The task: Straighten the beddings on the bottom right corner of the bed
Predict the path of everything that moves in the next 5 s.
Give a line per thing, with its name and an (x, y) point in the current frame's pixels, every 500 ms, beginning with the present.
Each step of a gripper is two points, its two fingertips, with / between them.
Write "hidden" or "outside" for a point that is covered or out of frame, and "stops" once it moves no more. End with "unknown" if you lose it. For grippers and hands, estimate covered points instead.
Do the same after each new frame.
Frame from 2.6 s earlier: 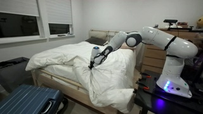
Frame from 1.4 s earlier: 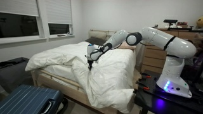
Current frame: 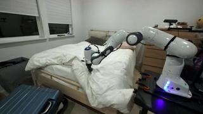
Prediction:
gripper: (89, 71)/(89, 72) (75, 79)/(77, 84) (58, 74)/(55, 84) (66, 63)/(61, 71) (81, 61)/(77, 68) (91, 68)/(87, 74) (90, 71)/(85, 77) (85, 73)/(79, 78) (88, 75)/(82, 81) (88, 77)/(85, 81) (87, 78)/(86, 79)

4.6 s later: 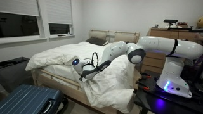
gripper: (88, 77)/(85, 80) (86, 79)/(86, 79) (81, 81)/(80, 81) (79, 86)/(79, 86) (80, 89)/(80, 89) (80, 88)/(80, 88) (81, 88)/(81, 88) (81, 84)/(81, 84) (82, 78)/(82, 78) (82, 77)/(83, 78) (82, 79)/(82, 79)

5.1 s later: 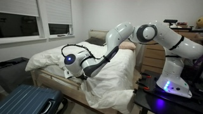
gripper: (82, 79)/(82, 79) (82, 79)/(83, 79) (68, 92)/(74, 93) (60, 80)/(73, 87) (72, 63)/(81, 71) (87, 51)/(93, 59) (97, 50)/(100, 57) (101, 54)/(103, 60) (103, 61)/(104, 67) (104, 61)/(105, 67) (104, 63)/(105, 69)

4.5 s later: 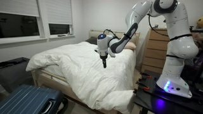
gripper: (104, 61)/(105, 68) (104, 63)/(105, 69) (103, 62)/(102, 66) (104, 65)/(103, 69) (106, 72)/(106, 75) (111, 76)/(110, 78) (110, 78)/(111, 82) (109, 79)/(111, 84) (110, 80)/(110, 83) (112, 81)/(112, 82) (119, 82)/(119, 82)

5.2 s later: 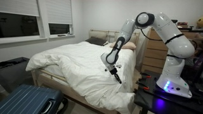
gripper: (121, 83)/(121, 83) (123, 84)/(123, 84) (125, 83)/(125, 83) (128, 78)/(130, 78) (114, 69)/(118, 69) (101, 66)/(103, 67) (92, 66)/(92, 70) (90, 62)/(88, 67) (95, 61)/(92, 66) (99, 66)/(95, 70) (102, 67)/(98, 69)

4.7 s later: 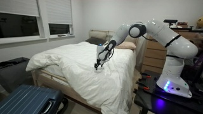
gripper: (101, 67)/(97, 69) (102, 69)/(98, 70) (101, 70)/(101, 71) (105, 71)/(103, 72) (107, 74)/(103, 76) (108, 75)/(103, 78) (107, 76)/(105, 77) (109, 76)/(109, 76) (116, 78)/(116, 78) (110, 75)/(109, 76) (100, 60)/(98, 62)

